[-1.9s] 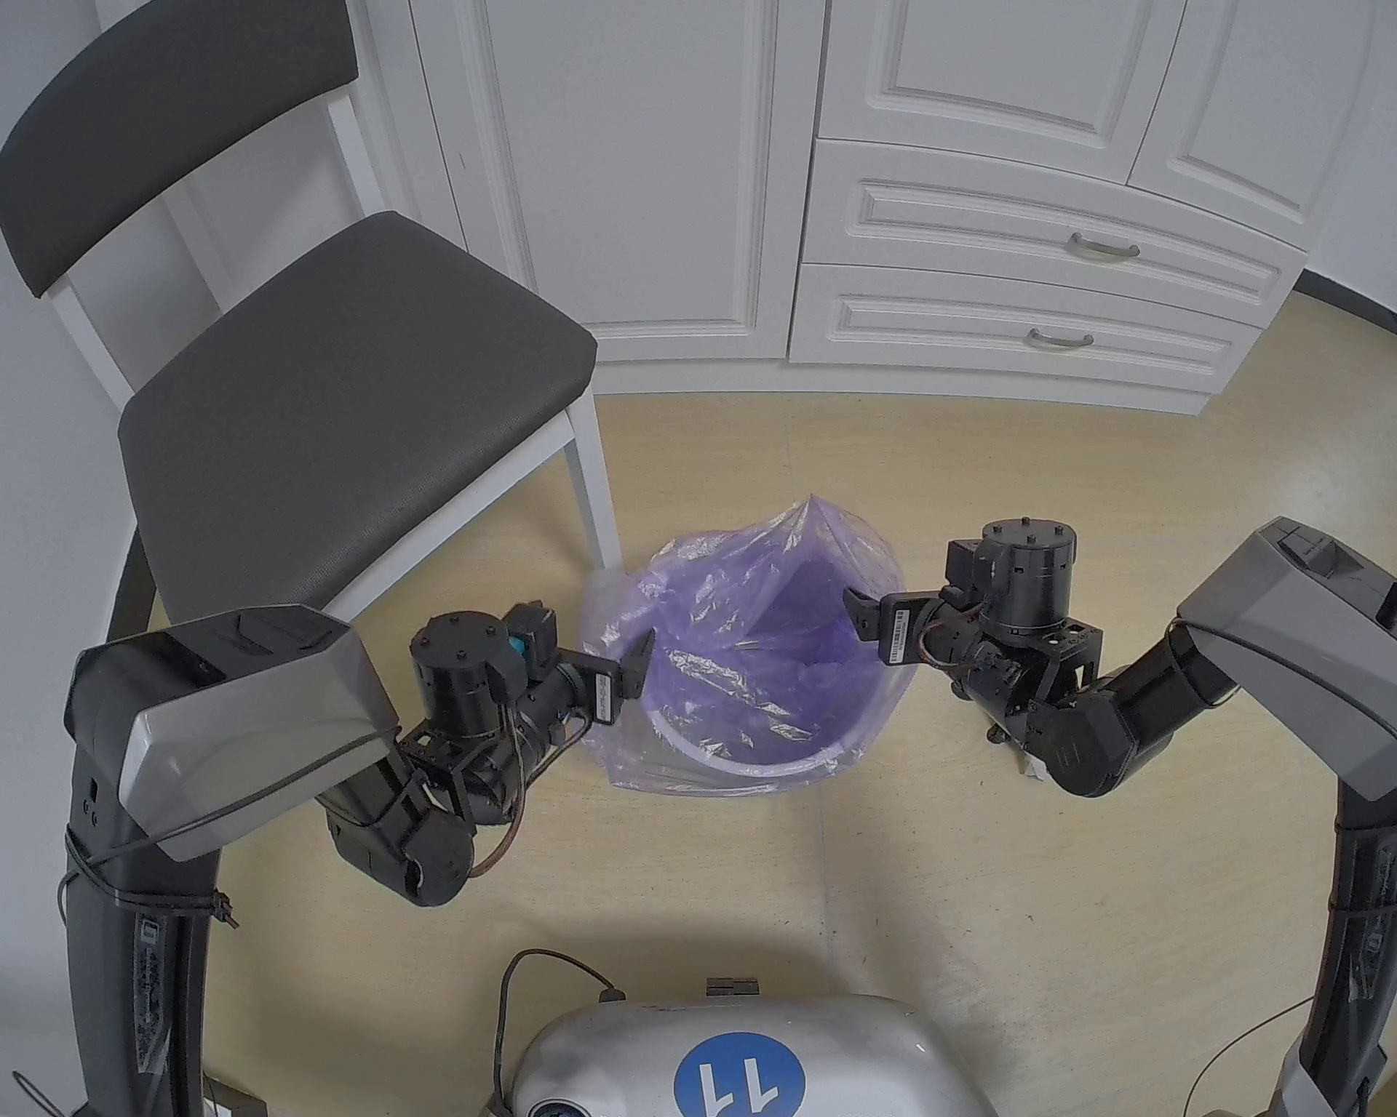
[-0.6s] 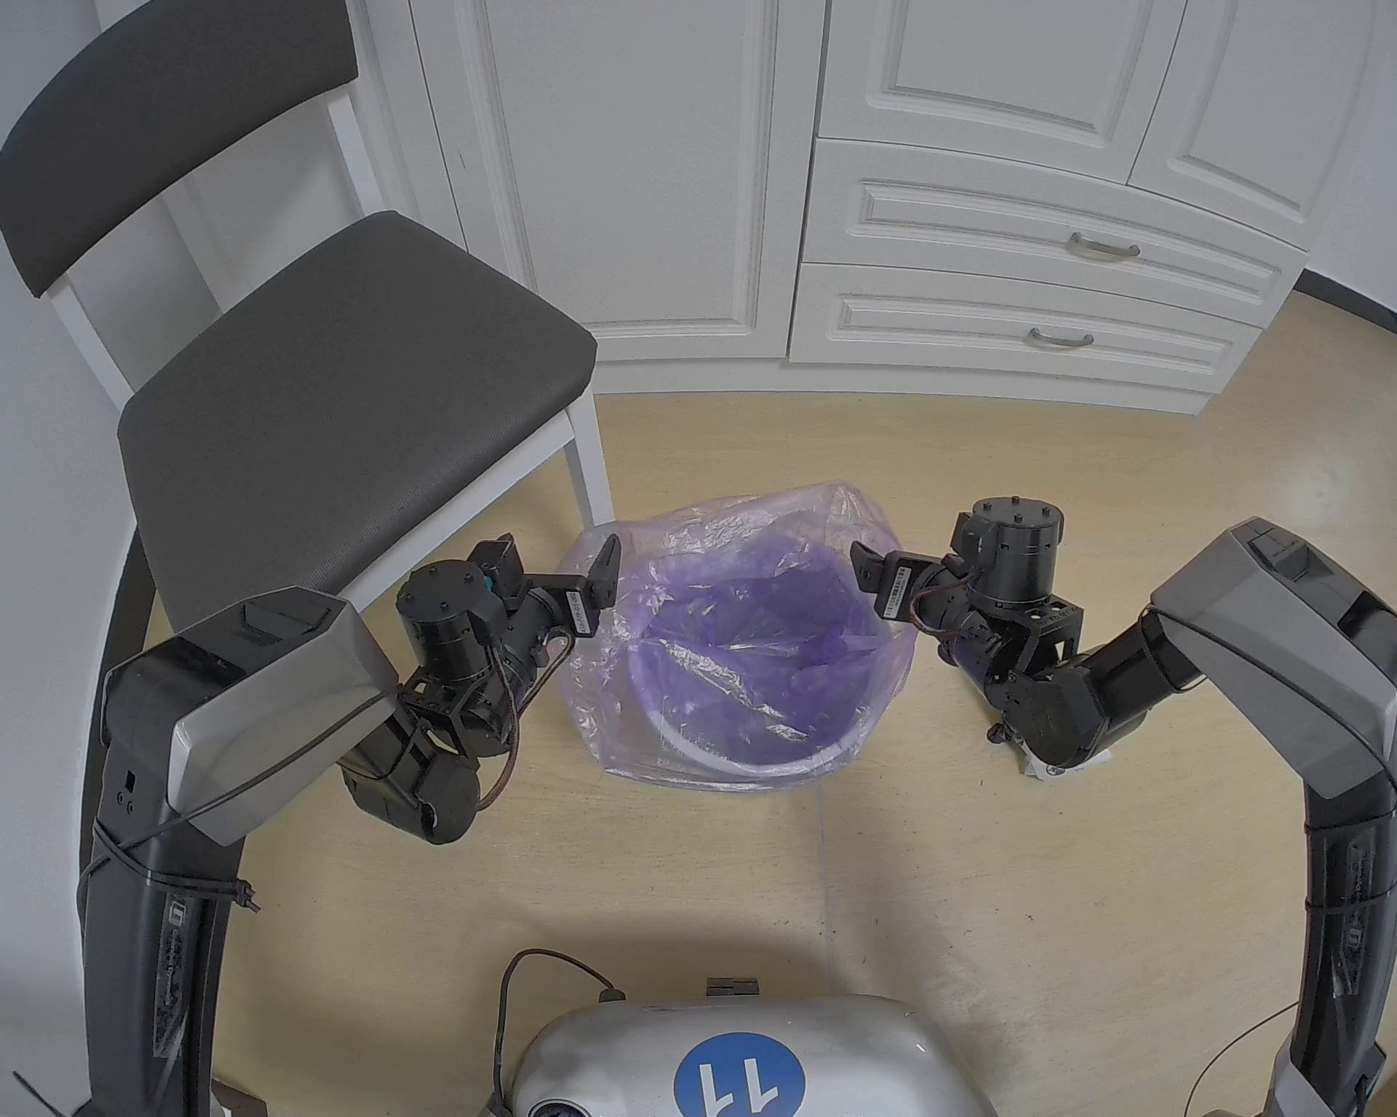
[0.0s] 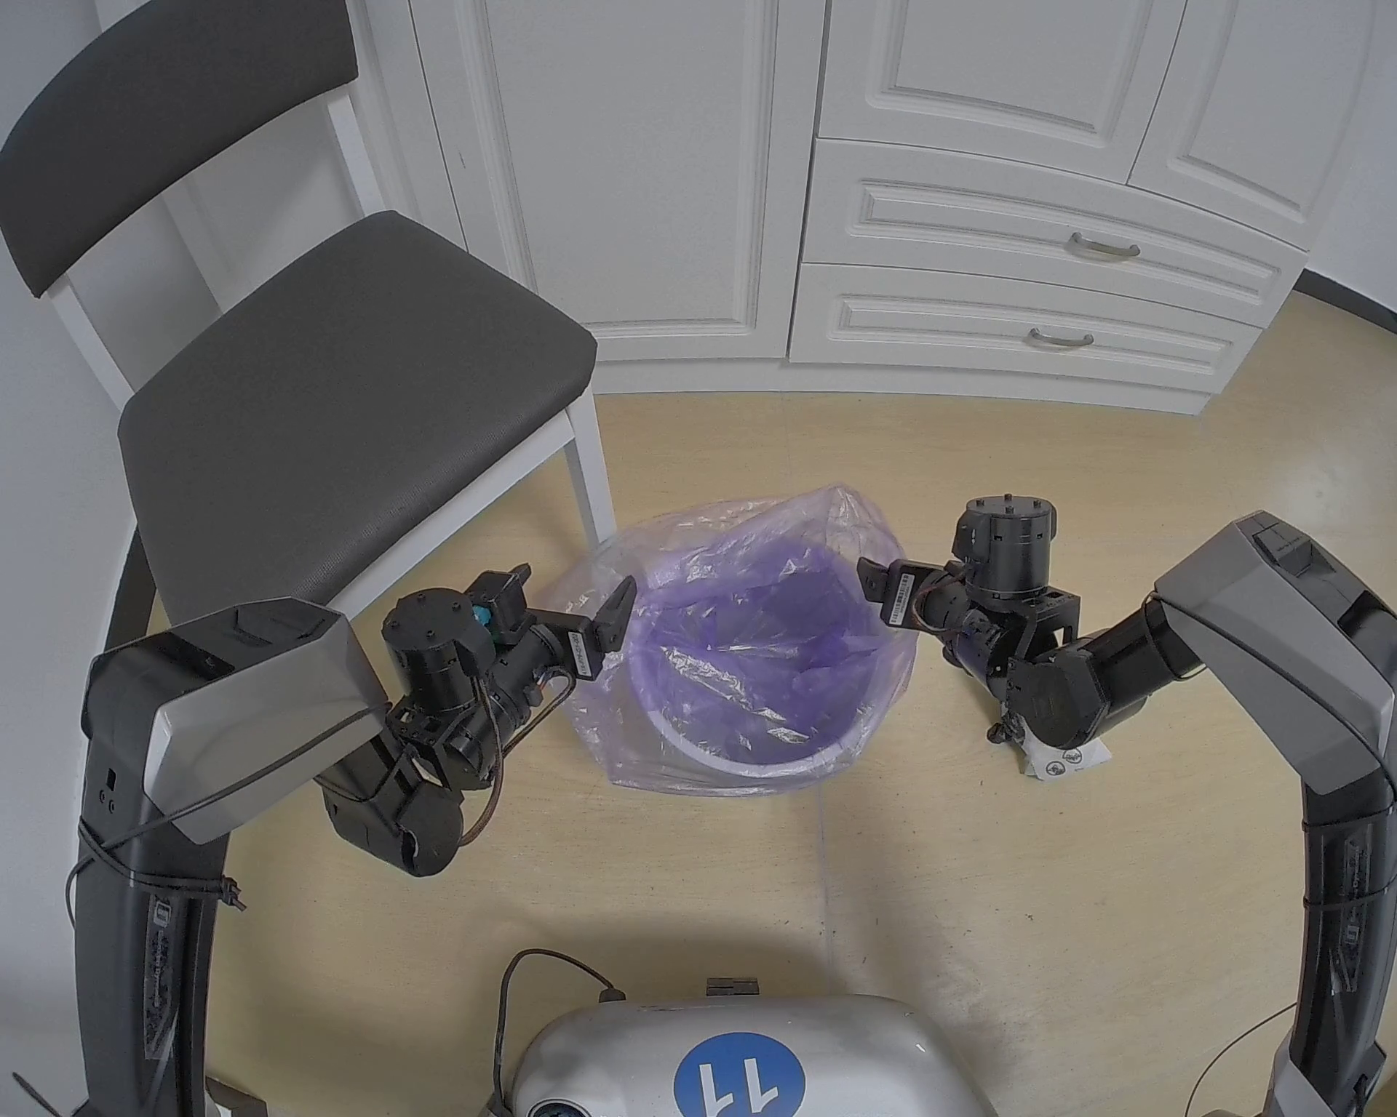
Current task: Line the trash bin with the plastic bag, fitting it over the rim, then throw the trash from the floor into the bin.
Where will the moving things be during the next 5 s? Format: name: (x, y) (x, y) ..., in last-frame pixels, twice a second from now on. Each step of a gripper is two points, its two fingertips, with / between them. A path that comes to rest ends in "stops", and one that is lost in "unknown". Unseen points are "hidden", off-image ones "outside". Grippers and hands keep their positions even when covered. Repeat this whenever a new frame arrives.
robot's left gripper: (530, 577)/(629, 588) (503, 563)/(600, 568) (502, 562)/(599, 564) (500, 565)/(598, 565) (501, 574)/(594, 558) (490, 553)/(578, 526) (492, 559)/(581, 530) (501, 549)/(595, 521) (513, 565)/(614, 549) (517, 577)/(616, 564) (505, 615)/(606, 594)
robot's right gripper: (867, 565)/(959, 579) (887, 559)/(977, 575) (894, 551)/(983, 569) (894, 550)/(983, 569) (897, 542)/(985, 563) (889, 525)/(970, 556) (900, 565)/(978, 593) (902, 589)/(984, 612) (902, 619)/(990, 629) (905, 638)/(995, 638) (906, 633)/(997, 633)

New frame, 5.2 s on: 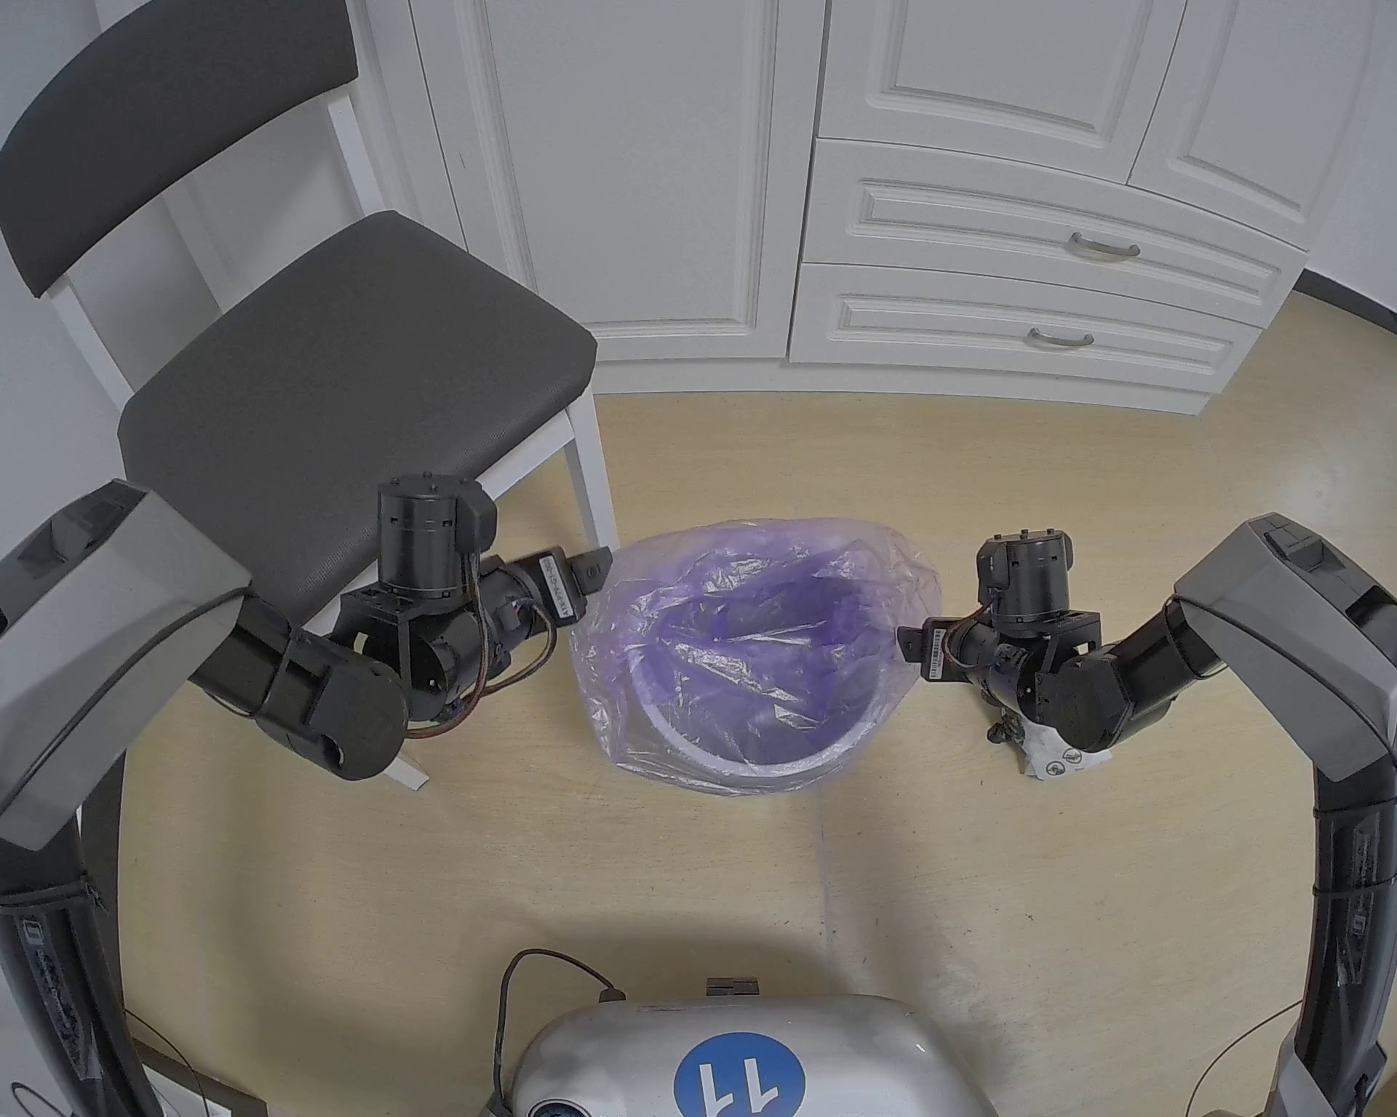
robot's left gripper: (502, 593)/(604, 561) (516, 620)/(627, 605) (523, 620)/(641, 609) (525, 628)/(643, 618) (544, 640)/(652, 619) (551, 625)/(650, 588) (527, 596)/(613, 545) (512, 593)/(589, 536) (528, 655)/(608, 607) (557, 683)/(642, 639) (536, 692)/(626, 654)
robot's right gripper: (906, 634)/(998, 634) (908, 635)/(1000, 635) (909, 634)/(1001, 635) (911, 672)/(1004, 666) (914, 650)/(1009, 641) (860, 611)/(954, 620) (854, 529)/(934, 572) (856, 523)/(931, 567) (886, 492)/(960, 540) (891, 488)/(966, 536) (891, 528)/(971, 564)

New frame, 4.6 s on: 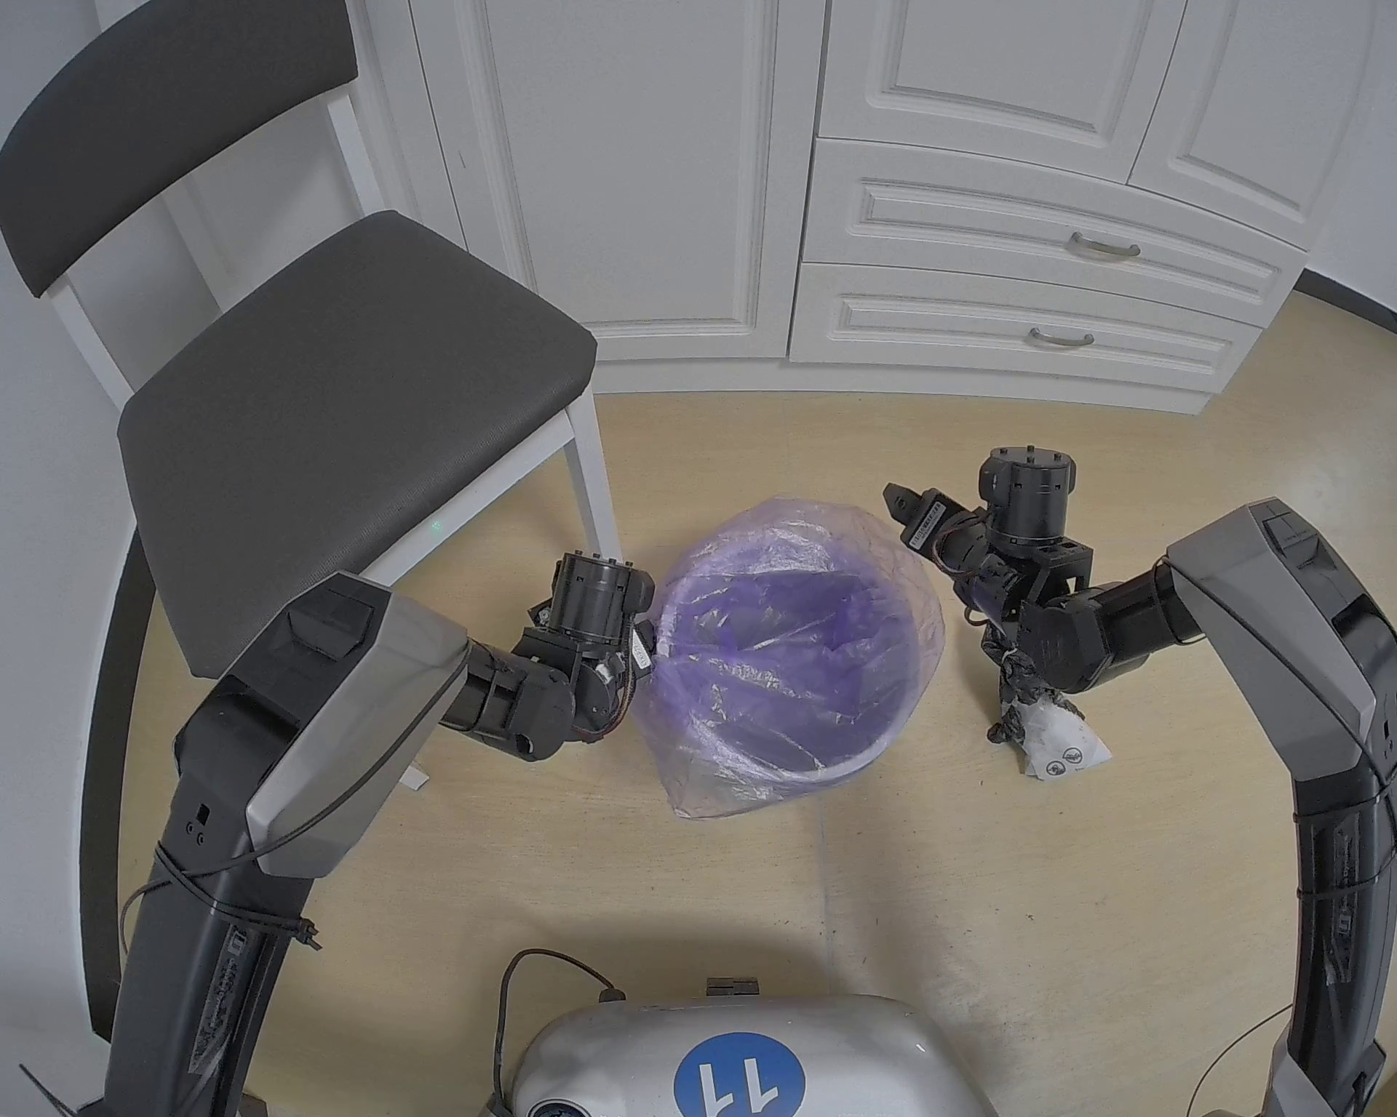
purple plastic bag: (788, 654) (777, 661) (766, 668) (755, 674) (752, 674) (747, 674) (748, 676) stops
robot's left gripper: (557, 682)/(641, 639) (533, 691)/(625, 655) (508, 672)/(604, 643) (495, 644)/(597, 620) (504, 638)/(610, 620) (515, 638)/(622, 621) (556, 642)/(664, 627) (594, 635)/(695, 624) (561, 627)/(651, 600) (558, 638)/(646, 612) (559, 677)/(645, 660)
robot's right gripper: (891, 493)/(967, 540) (889, 539)/(971, 573) (886, 565)/(972, 589) (877, 612)/(966, 621) (830, 635)/(923, 631) (802, 564)/(891, 584) (800, 523)/(881, 559) (819, 538)/(905, 570) (851, 524)/(936, 553) (856, 528)/(942, 554) (856, 563)/(942, 579)

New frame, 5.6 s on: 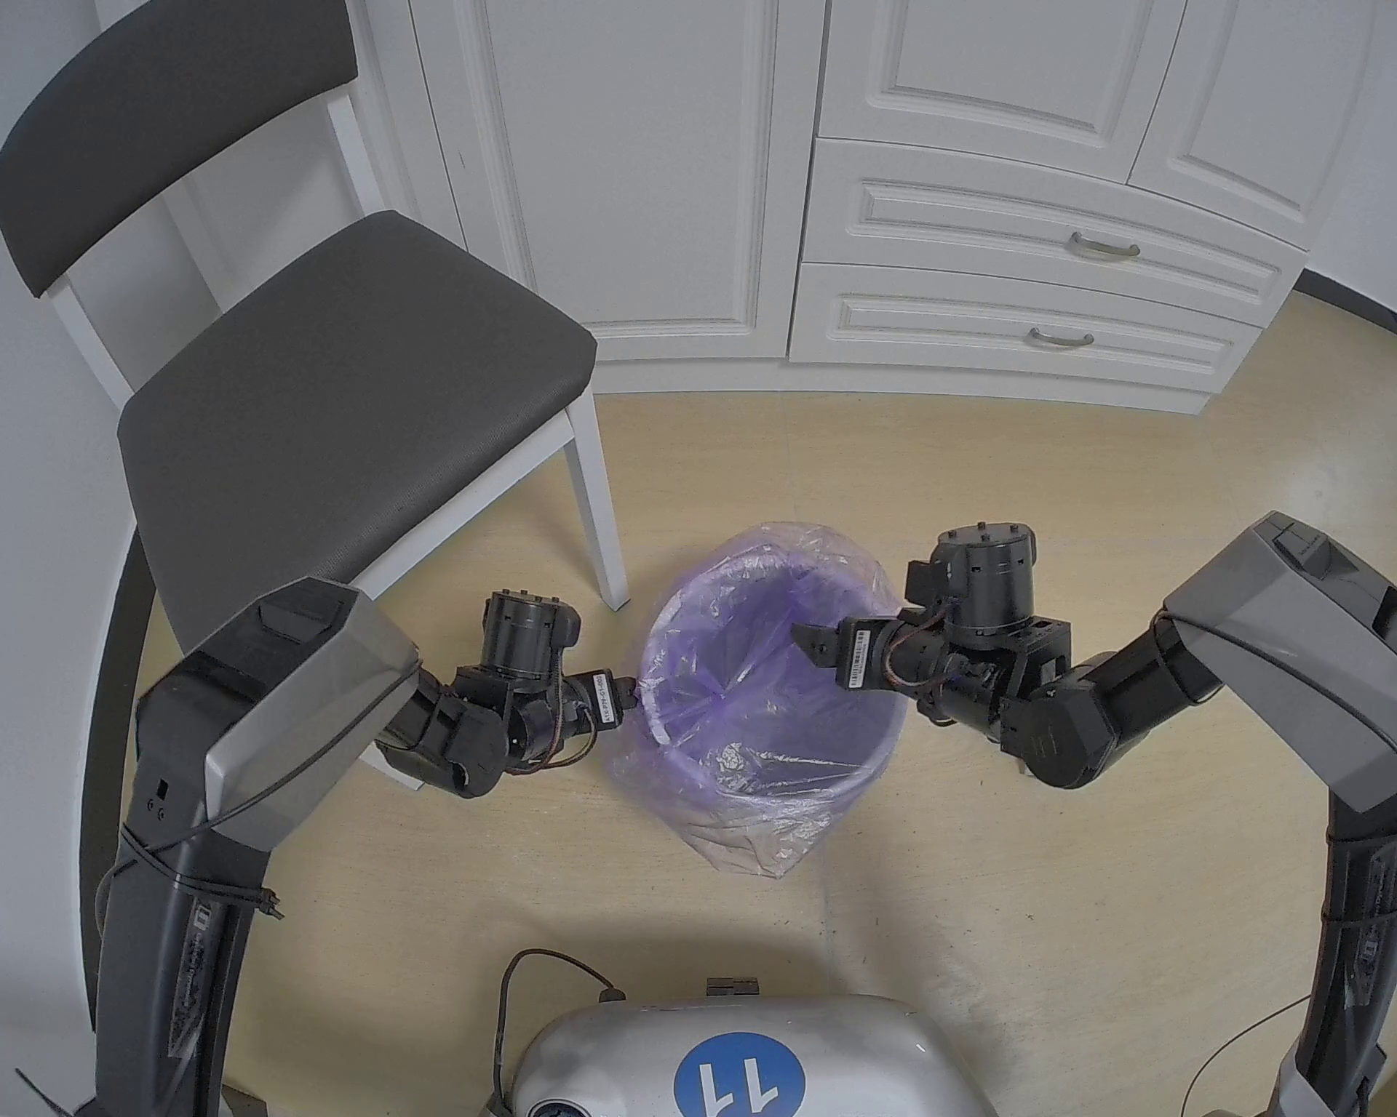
robot's left gripper: (548, 708)/(636, 692) (527, 691)/(620, 673) (526, 688)/(619, 668) (526, 684)/(619, 665) (525, 680)/(619, 660) (526, 673)/(621, 653) (522, 657)/(617, 636) (517, 647)/(614, 624) (513, 643)/(608, 619) (512, 643)/(607, 619) (508, 621)/(607, 596)
robot's right gripper: (797, 631)/(893, 630) (767, 655)/(774, 656) (751, 759)/(756, 759) (745, 733)/(750, 733) (738, 763)/(743, 763) (748, 749)/(753, 748) (756, 748)/(761, 748) (786, 691)/(791, 692) (807, 686)/(811, 687) (794, 695)/(799, 695) (835, 663)/(840, 663)

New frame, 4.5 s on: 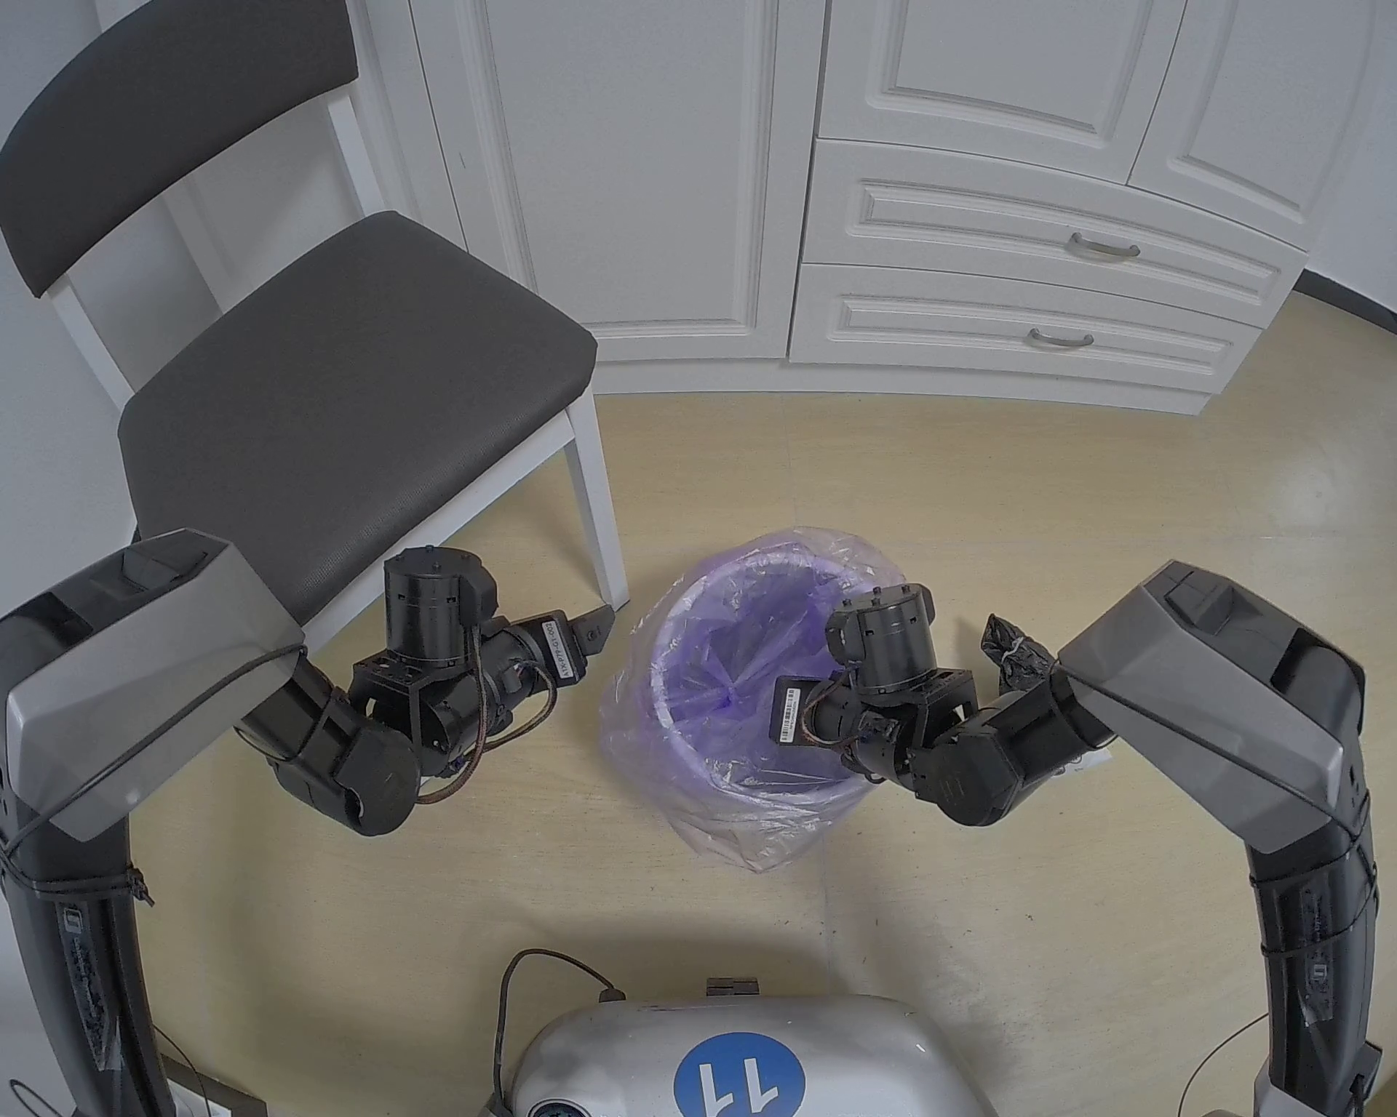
white round trash bin: (777, 683) (777, 683) (777, 683) (774, 683) (773, 683) (775, 683) (775, 683) (774, 668) (773, 652) stops
robot's left gripper: (512, 643)/(607, 619) (508, 621)/(607, 596) (523, 622)/(626, 599) (523, 630)/(625, 607) (523, 633)/(625, 610) (538, 656)/(641, 637) (520, 652)/(631, 663) (430, 538)/(556, 557) (306, 478)/(420, 530) (217, 394)/(321, 418) (165, 361)/(265, 373)
robot's right gripper: (794, 695)/(799, 695) (835, 663)/(840, 663) (918, 599)/(923, 599) (902, 627)/(907, 627) (920, 637)/(924, 637) (956, 608)/(960, 609) (987, 635)/(1068, 629) (1067, 697)/(1156, 681) (1092, 661)/(1185, 645) (1083, 611)/(1170, 608) (1019, 599)/(1092, 603)

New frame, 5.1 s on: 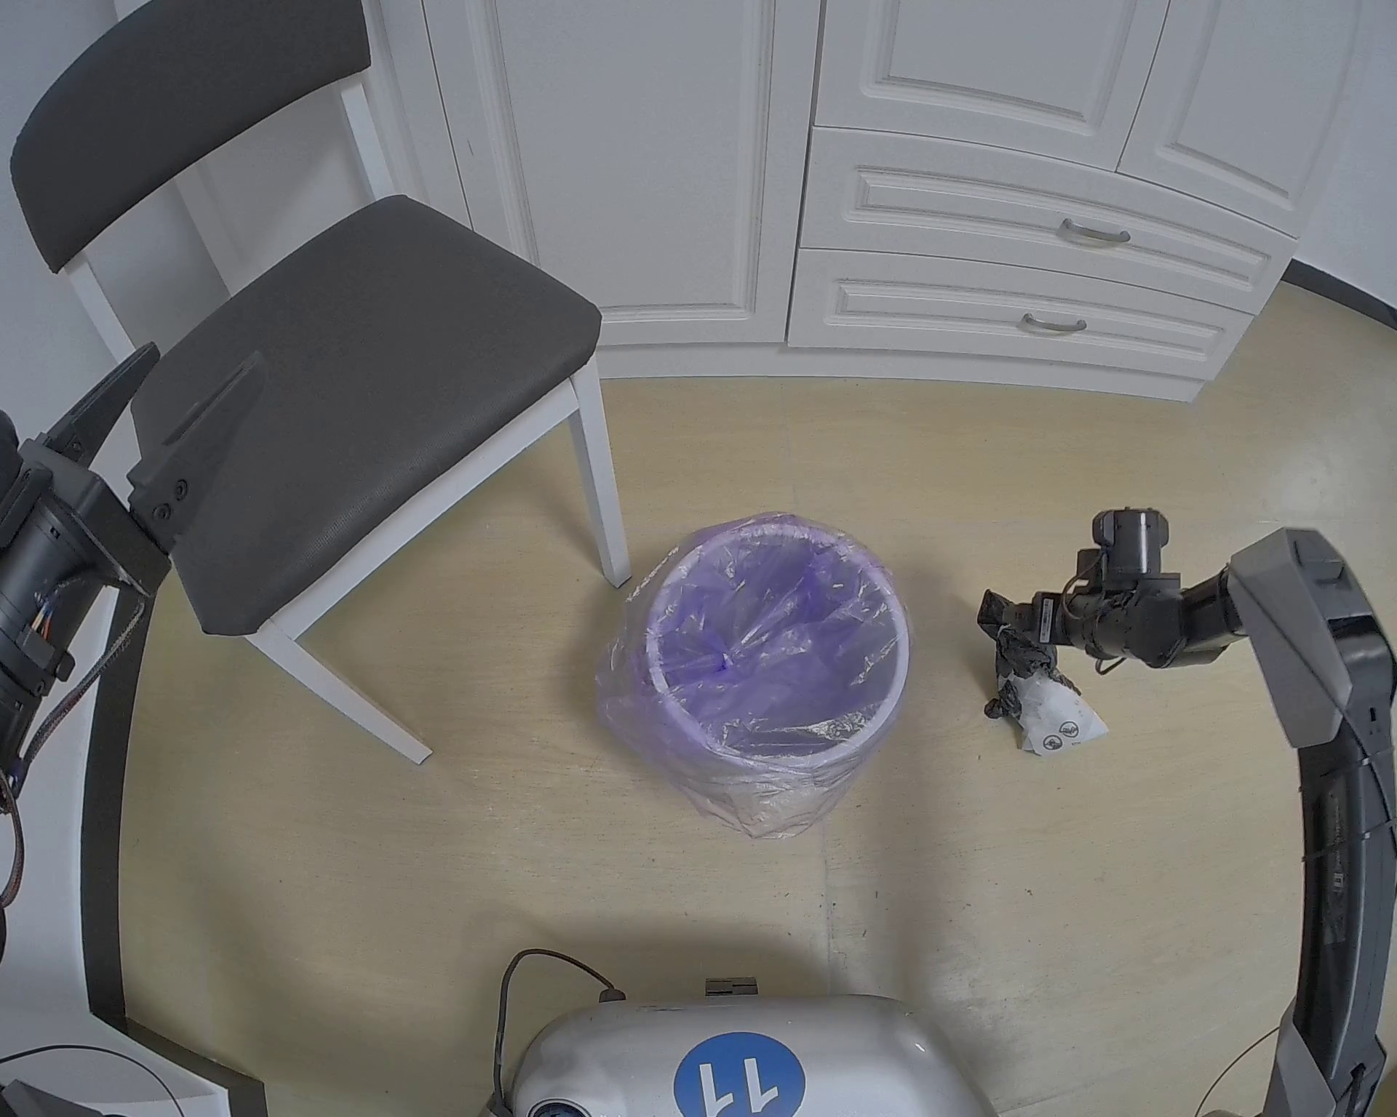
crumpled black and white trash: (1037, 678) (1032, 685) (1029, 687) (1031, 689) (1042, 673) (1055, 641) (1035, 593) (918, 550) (821, 583) (779, 640) (774, 656)
robot's left gripper: (157, 360)/(257, 372) (140, 364)/(240, 374) (138, 366)/(239, 377) (143, 371)/(244, 383) (141, 370)/(242, 383) (143, 375)/(246, 387) (127, 405)/(237, 412) (135, 410)/(246, 418) stops
robot's right gripper: (1011, 616)/(1082, 620) (990, 698)/(1053, 707) (985, 702)/(1047, 716) (1015, 701)/(1023, 703) (1019, 703)/(1025, 705) (1046, 659)/(1051, 661) (1023, 612)/(1030, 614) (899, 535)/(907, 536) (771, 616)/(779, 617) (745, 644)/(753, 644) (748, 729)/(755, 729)

